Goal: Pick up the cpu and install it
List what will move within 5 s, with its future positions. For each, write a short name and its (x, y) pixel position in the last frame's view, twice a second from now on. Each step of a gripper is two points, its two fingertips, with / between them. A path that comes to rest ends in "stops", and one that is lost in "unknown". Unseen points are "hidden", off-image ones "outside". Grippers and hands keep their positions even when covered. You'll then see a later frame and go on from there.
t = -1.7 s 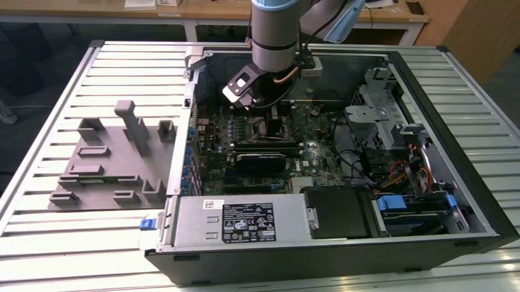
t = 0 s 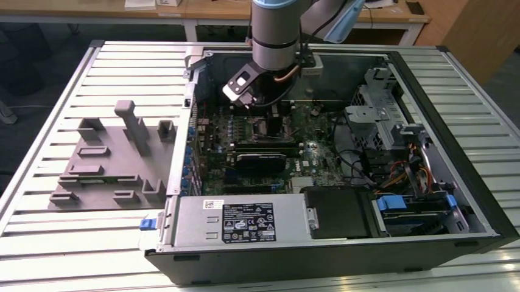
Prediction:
gripper: (271, 137)/(269, 119) (272, 133)/(270, 115) (272, 130)/(270, 111) (272, 130)/(270, 111) (272, 129)/(270, 112) (272, 126)/(270, 117) (271, 123)/(271, 120) stops

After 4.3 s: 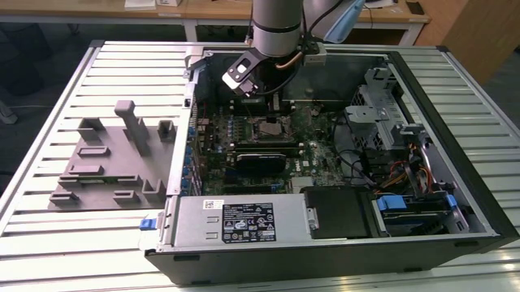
gripper: (271, 121)/(271, 121) (271, 121)/(271, 121) (272, 121)/(272, 121) (272, 119)/(272, 119) (272, 119)/(272, 119) (272, 119)/(272, 119) (272, 119)/(272, 119) (272, 117)/(272, 116) (272, 114)/(272, 114) (273, 112)/(273, 112) (273, 109)/(273, 109)

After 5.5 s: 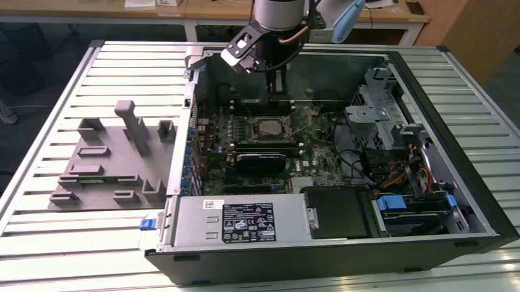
gripper: (273, 106)/(273, 106) (273, 106)/(273, 106) (277, 106)/(277, 106) (284, 106)/(284, 106) (294, 106)/(294, 106) (304, 107)/(304, 106) (312, 107)/(312, 107) (315, 109)/(315, 109) (318, 111)/(318, 111) (319, 113)/(319, 113) (319, 115)/(319, 115)

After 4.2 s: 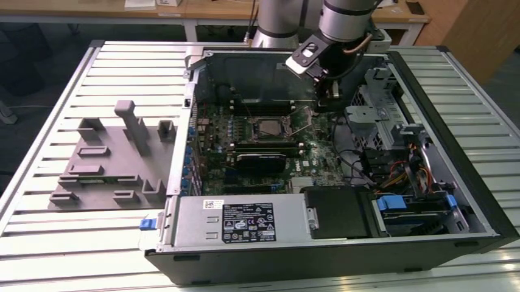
thin metal socket lever: (303, 127) (303, 127) (303, 127) (303, 127) (303, 126) (302, 126) (300, 125) (297, 123) (293, 120) (288, 118) (285, 117)
gripper: (319, 111)/(319, 111) (319, 114)/(319, 114) (319, 115)/(319, 115) (319, 116)/(318, 115) (317, 116)/(317, 115) (315, 116)/(315, 115) (312, 116)/(312, 115) (308, 115)/(308, 115) (302, 115)/(302, 115) (296, 115)/(296, 115) (291, 115)/(291, 115)

